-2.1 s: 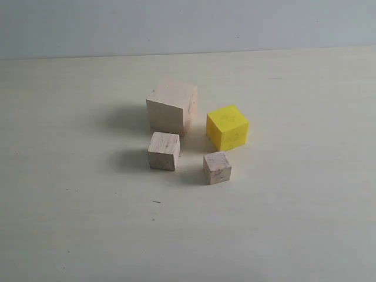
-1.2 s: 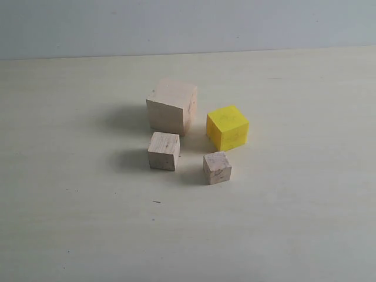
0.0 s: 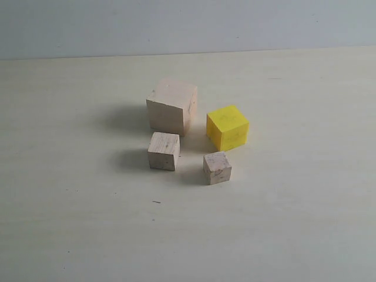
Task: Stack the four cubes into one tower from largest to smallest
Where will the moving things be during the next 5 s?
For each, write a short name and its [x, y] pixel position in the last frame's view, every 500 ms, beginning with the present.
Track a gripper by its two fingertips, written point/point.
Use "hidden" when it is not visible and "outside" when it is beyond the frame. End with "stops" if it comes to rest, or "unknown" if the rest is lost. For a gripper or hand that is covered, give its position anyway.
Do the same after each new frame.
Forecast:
robot's left gripper: outside outside outside outside [12, 70]/[13, 70] [49, 76]/[50, 75] [61, 54]/[90, 46] [100, 54]/[123, 42] [139, 57]/[160, 46] [157, 62]/[173, 56] [171, 75]/[186, 70]
robot's right gripper: outside outside outside [345, 64]/[345, 64] [355, 12]/[356, 12] [326, 52]/[326, 52] [311, 76]/[312, 75] [311, 73]/[311, 73] stops

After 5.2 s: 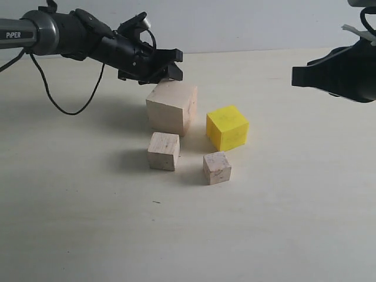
large wooden cube: [172, 107] [170, 115] [170, 126] [171, 137] stops
medium wooden cube: [164, 151] [164, 151] [166, 159] [167, 170] stops
robot's left gripper: [170, 81]/[185, 76] [171, 90]/[186, 85] [166, 98]/[181, 93] [163, 114]/[180, 107] [134, 77]/[152, 75] [100, 132]/[114, 133] [117, 144]/[128, 147] [130, 152]/[140, 154] [134, 143]/[145, 145] [138, 141]/[148, 143] [140, 142]/[150, 144]

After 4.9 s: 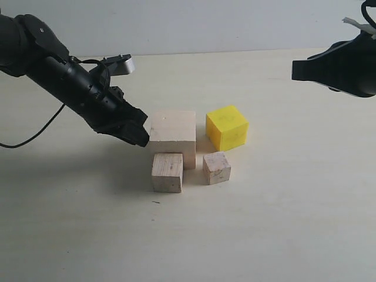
yellow cube: [227, 127] [227, 127] [227, 127] [227, 127] [227, 127] [227, 127] [227, 127] [227, 127] [231, 121] [224, 105] [192, 93]
robot's left gripper: [140, 142]/[151, 144] [141, 142]/[151, 144] [140, 141]/[150, 143] [103, 62]/[115, 65] [38, 84]/[51, 90] [28, 99]/[43, 107] [31, 103]/[47, 111] [31, 102]/[47, 110] [30, 101]/[47, 109] [30, 102]/[46, 109] [32, 110]/[48, 117]
robot's right gripper: [309, 67]/[309, 67] [309, 67]/[309, 67] [309, 67]/[309, 67] [303, 76]/[303, 76] [245, 99]/[250, 98] [216, 108]/[252, 96] [209, 116]/[244, 105] [206, 126]/[239, 113] [215, 130]/[239, 117] [217, 83]/[245, 69] [169, 80]/[202, 68]

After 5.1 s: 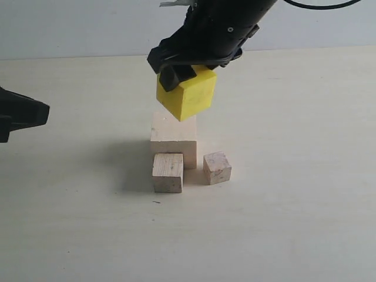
yellow cube: [186, 90] [187, 100] [177, 90] [176, 90] [177, 98] [176, 101] [175, 102] [174, 103] [172, 107] [172, 110] [174, 111]
robot's left gripper: [32, 109]/[48, 116] [37, 104]/[53, 110] [39, 104]/[55, 109] [41, 103]/[57, 107] [41, 103]/[57, 107] [42, 103]/[58, 107] stops
robot's right gripper: [165, 86]/[198, 73] [166, 94]/[204, 88] [154, 80]/[191, 78] [154, 82]/[192, 80] [156, 86]/[195, 87] [152, 94]/[190, 93] [157, 97]/[196, 96] [155, 95]/[193, 95] [161, 99]/[199, 97] [151, 101]/[189, 100] [155, 101]/[193, 101]

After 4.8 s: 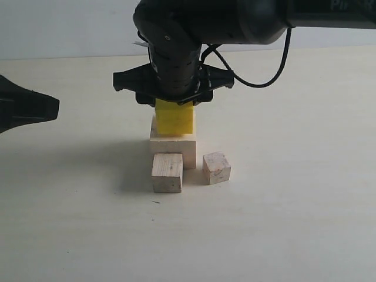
robot's right gripper: [155, 101]/[193, 101] [156, 103]/[193, 103] [156, 103]/[193, 103] [156, 104]/[193, 103] [155, 103]/[192, 102] [155, 103]/[192, 102] [152, 103]/[195, 102] [154, 107]/[197, 107] [153, 113]/[197, 114] [151, 116]/[195, 118] [149, 121]/[193, 122]

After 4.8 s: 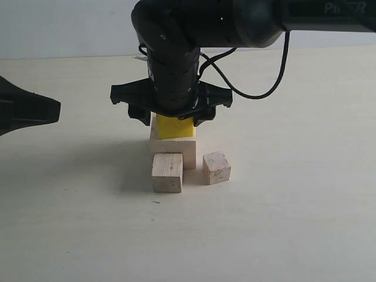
robot's right gripper: [150, 120]/[194, 121] [149, 121]/[193, 123] [147, 123]/[192, 124] [147, 124]/[191, 124] [146, 125]/[191, 125] [145, 126]/[190, 125] [150, 127]/[194, 124] [158, 102]/[209, 97] [180, 118]/[231, 105] [182, 139]/[194, 136] [170, 136]/[170, 136]

